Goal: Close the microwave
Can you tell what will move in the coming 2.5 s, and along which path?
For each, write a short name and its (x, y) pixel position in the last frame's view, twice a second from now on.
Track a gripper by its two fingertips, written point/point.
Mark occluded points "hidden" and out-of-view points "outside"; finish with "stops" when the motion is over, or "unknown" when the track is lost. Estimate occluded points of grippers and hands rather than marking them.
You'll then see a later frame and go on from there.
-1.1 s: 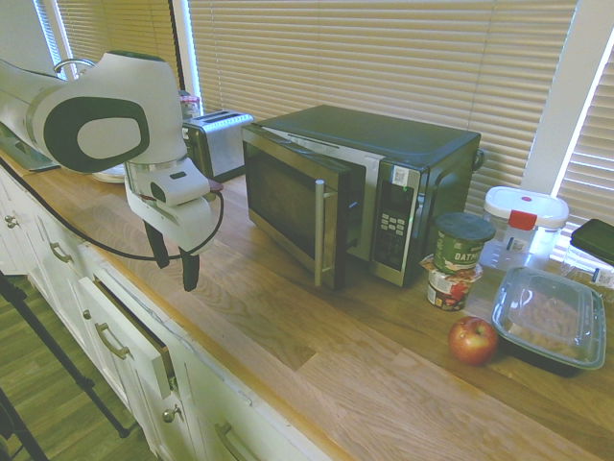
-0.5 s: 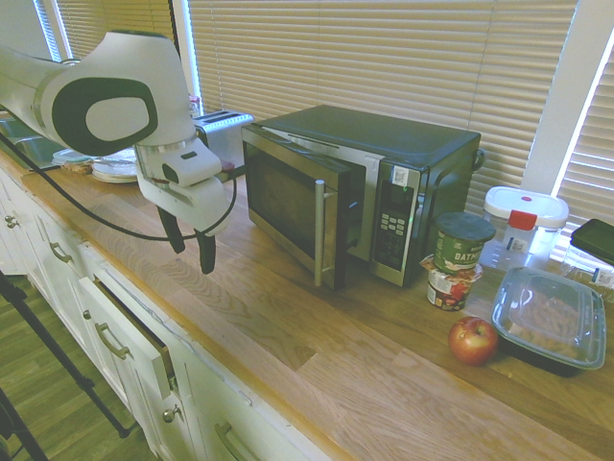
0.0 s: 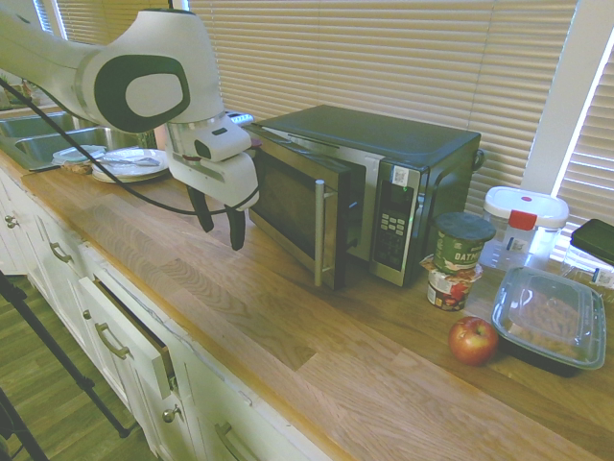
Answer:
black and silver microwave door: (294, 204) (294, 204) (294, 204) (302, 199) (308, 196) (310, 195)
gripper: (238, 242)/(212, 227) (275, 221)/(248, 207) (297, 205)/(269, 194) (320, 194)/(293, 185) (328, 191)/(301, 182) (331, 184)/(303, 175)

